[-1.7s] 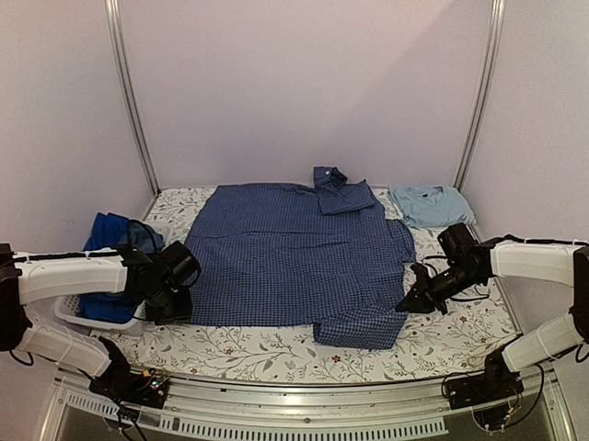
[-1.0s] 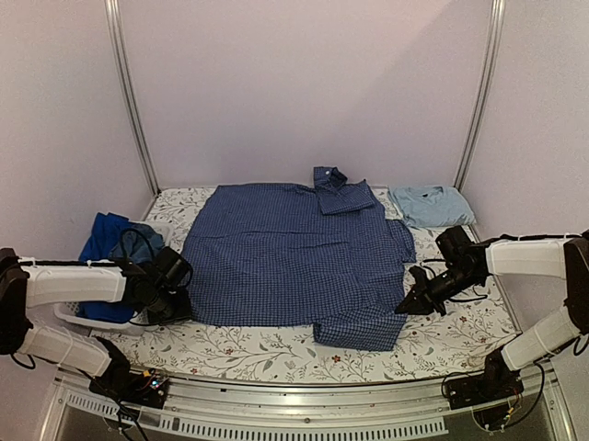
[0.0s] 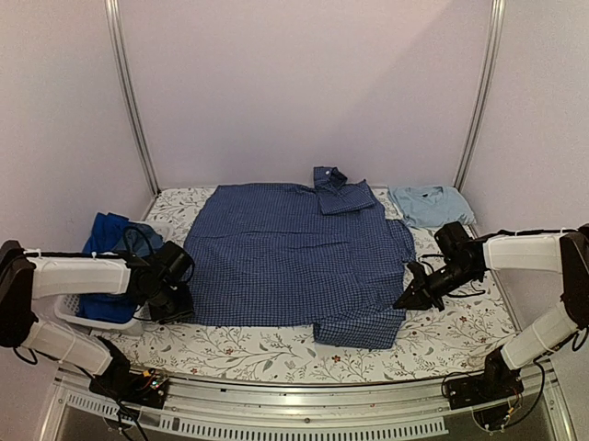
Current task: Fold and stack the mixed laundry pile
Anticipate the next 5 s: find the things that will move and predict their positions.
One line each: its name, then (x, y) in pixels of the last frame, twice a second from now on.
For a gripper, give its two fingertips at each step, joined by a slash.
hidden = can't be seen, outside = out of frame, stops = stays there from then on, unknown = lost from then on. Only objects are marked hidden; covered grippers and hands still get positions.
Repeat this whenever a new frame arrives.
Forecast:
blue checked shirt: (301, 259) (300, 258) (303, 249) (302, 243) (302, 243) (302, 243) (302, 243) (305, 250) (310, 261) stops
robot's left gripper: (177, 319)/(192, 314) (185, 324)/(185, 324) (182, 288)/(182, 288) (186, 257)/(186, 257) (195, 251)/(195, 251) (198, 253)/(199, 253) (199, 244)/(220, 242) (207, 272)/(225, 270) (195, 278)/(213, 273) (224, 252)/(249, 254) (331, 325)/(336, 348)
robot's right gripper: (395, 307)/(395, 308) (395, 304)/(395, 304) (399, 269)/(399, 269) (389, 239)/(389, 240) (383, 235)/(383, 236) (382, 244)/(383, 244) (383, 255)/(384, 256) (387, 277)/(387, 277) (387, 262)/(387, 262) (383, 259)/(397, 269) (399, 240)/(416, 254)

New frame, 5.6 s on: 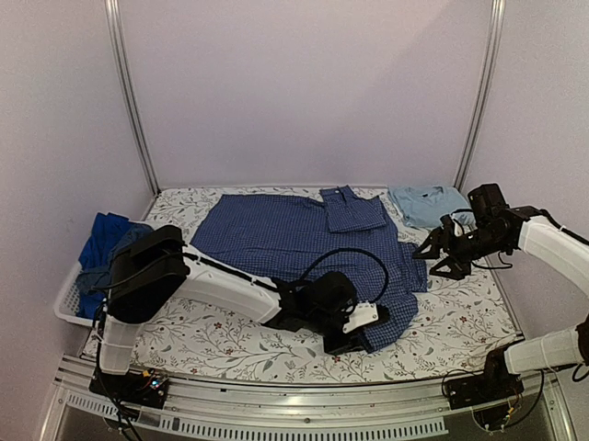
robot's left gripper: (359, 331)/(362, 349) (378, 292)/(378, 292) (322, 216)/(322, 216) (319, 200)/(319, 200) (320, 190)/(320, 190) (307, 203)/(307, 180) (268, 192)/(285, 171) (303, 210)/(316, 182) (308, 221)/(318, 188) (312, 223)/(320, 192) (315, 198)/(315, 197)
robot's right gripper: (413, 256)/(430, 272) (414, 231)/(431, 246) (405, 213)/(420, 225) (352, 229)/(365, 243) (336, 216)/(342, 230) (339, 205)/(339, 206) (345, 175)/(346, 175) (335, 187)/(335, 187) (335, 196)/(335, 197) (334, 197)/(334, 197) (337, 203)/(338, 207)

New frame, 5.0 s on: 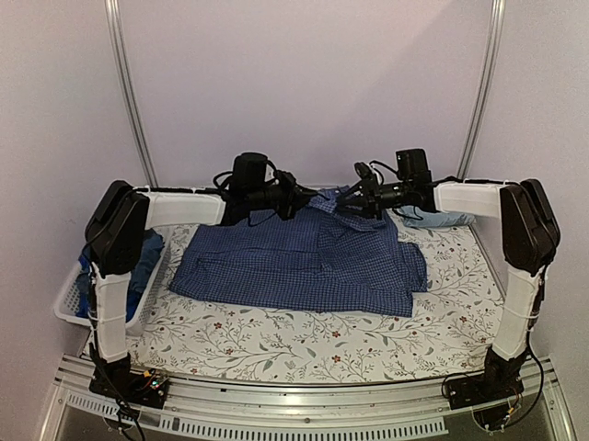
blue checked shirt: (305, 255) (305, 255) (305, 256) (305, 256) (305, 260) (309, 284) (314, 308) stops
robot's left gripper: (315, 193)/(315, 193) (311, 191)/(311, 191) (256, 250)/(256, 250) (223, 260)/(236, 254) (224, 264)/(248, 261) (234, 312)/(253, 313) (217, 323)/(248, 321) (210, 237)/(240, 229) (215, 234)/(244, 226) (215, 237)/(244, 230) (212, 239)/(240, 231)
robot's right gripper: (337, 201)/(339, 208) (375, 180)/(379, 195) (377, 208)/(384, 222) (359, 233)/(369, 244) (344, 265)/(357, 272) (367, 293)/(381, 298) (374, 286)/(388, 293) (361, 212)/(374, 216) (366, 234)/(378, 235) (365, 220)/(365, 220) (373, 172)/(383, 183)

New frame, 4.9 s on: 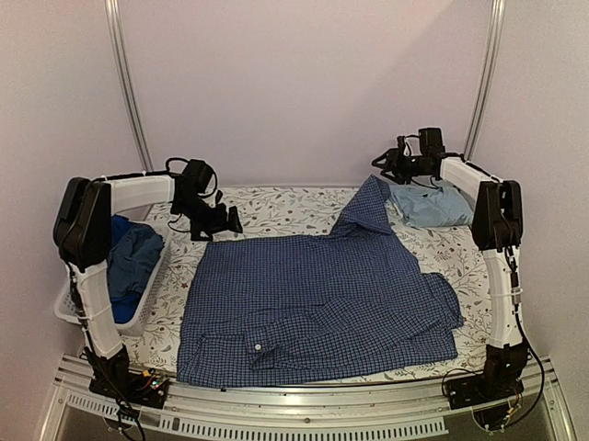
blue checked shirt: (315, 305) (315, 306) (315, 306) (315, 306) (315, 306) (315, 306) (315, 306) (315, 304) (314, 304) (315, 311) (316, 317)
robot's left gripper: (213, 239)/(241, 231) (210, 239)/(238, 232) (208, 244)/(235, 237) (200, 244)/(227, 236) (201, 244)/(228, 235) (201, 247)/(226, 239) (209, 244)/(221, 240) (217, 241)/(217, 241) (210, 230)/(210, 230) (208, 248)/(208, 248) (202, 267)/(202, 267)
robot's right gripper: (372, 164)/(380, 174) (379, 200)/(392, 208) (375, 219)/(389, 223) (373, 237)/(389, 233) (376, 224)/(391, 217) (374, 232)/(385, 225) (374, 226)/(375, 225) (375, 211)/(375, 211) (382, 207)/(382, 206) (391, 237)/(392, 237) (408, 262)/(408, 261)

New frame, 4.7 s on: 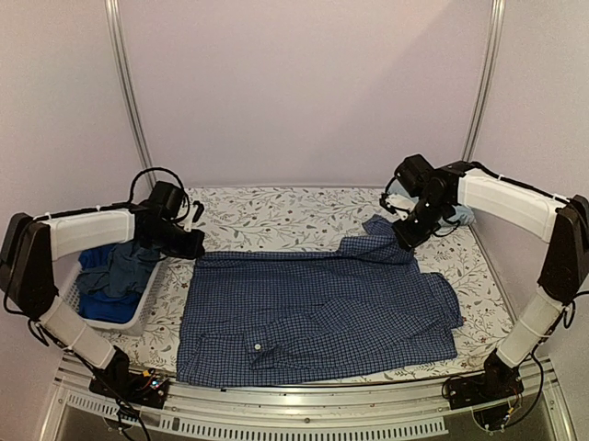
blue checked shirt: (316, 314) (316, 318) (316, 320) (316, 322) (316, 322) (316, 322) (316, 322) (313, 312) (312, 303) (313, 302) (314, 299)
robot's left gripper: (203, 253)/(203, 253) (206, 271)/(206, 271) (209, 276)/(209, 276) (206, 277)/(206, 277) (201, 274)/(204, 275) (204, 255)/(222, 260) (195, 270)/(211, 271) (202, 263)/(202, 263) (191, 251)/(217, 248) (191, 235)/(221, 230) (189, 206)/(218, 201)
robot's right gripper: (401, 247)/(401, 246) (404, 261)/(404, 261) (383, 277)/(384, 276) (394, 297)/(395, 297) (402, 290)/(403, 289) (384, 286)/(407, 277) (362, 289)/(381, 284) (368, 283)/(386, 279) (400, 217)/(421, 220) (389, 225)/(405, 228) (361, 195)/(361, 195)

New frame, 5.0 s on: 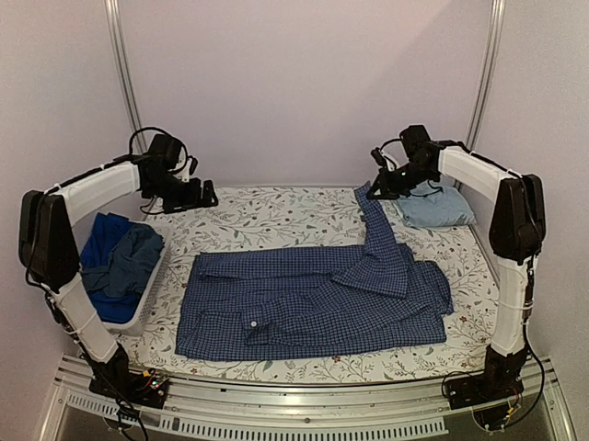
robot's left gripper: (189, 209)/(218, 204) (219, 207)/(239, 211) (298, 241)/(311, 271) (337, 251)/(337, 251) (375, 302)/(375, 302) (345, 285)/(345, 285) (272, 282)/(272, 282) (244, 253)/(260, 251) (210, 272)/(224, 269) (225, 216)/(255, 216) (248, 256)/(259, 260)
robot's right gripper: (366, 198)/(367, 198) (324, 252)/(324, 251) (339, 241)/(339, 240) (349, 247)/(350, 243) (372, 211)/(378, 198) (352, 233)/(365, 233) (359, 245)/(372, 245) (337, 268)/(348, 268) (336, 292)/(349, 293) (359, 286)/(374, 289) (367, 311)/(385, 316)

